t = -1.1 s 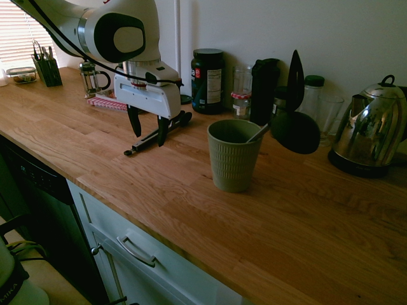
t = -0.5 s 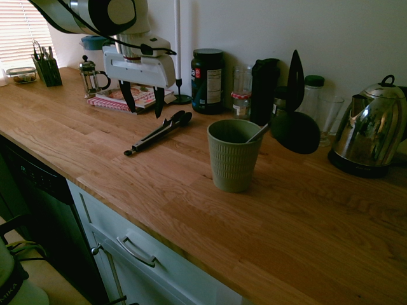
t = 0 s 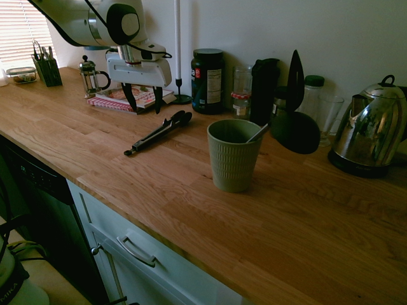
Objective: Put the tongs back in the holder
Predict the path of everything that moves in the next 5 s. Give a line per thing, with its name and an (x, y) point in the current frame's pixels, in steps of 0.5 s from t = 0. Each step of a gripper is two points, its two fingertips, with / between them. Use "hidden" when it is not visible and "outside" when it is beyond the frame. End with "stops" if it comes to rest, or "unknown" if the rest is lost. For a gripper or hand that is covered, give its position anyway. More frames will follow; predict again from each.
black and steel tongs: (162, 131) (162, 131) (162, 131) (161, 131) (161, 130) (164, 123) (170, 74) (196, 25) (224, 34) (235, 69) (236, 99)
robot gripper: (135, 111)/(158, 114) (149, 118)/(170, 121) (153, 122)/(173, 125) (157, 125)/(168, 127) (162, 125)/(168, 126) (165, 117)/(170, 119) (164, 65)/(169, 66) outside (225, 30)/(233, 32) (227, 49)/(235, 51) (230, 81)/(239, 84)

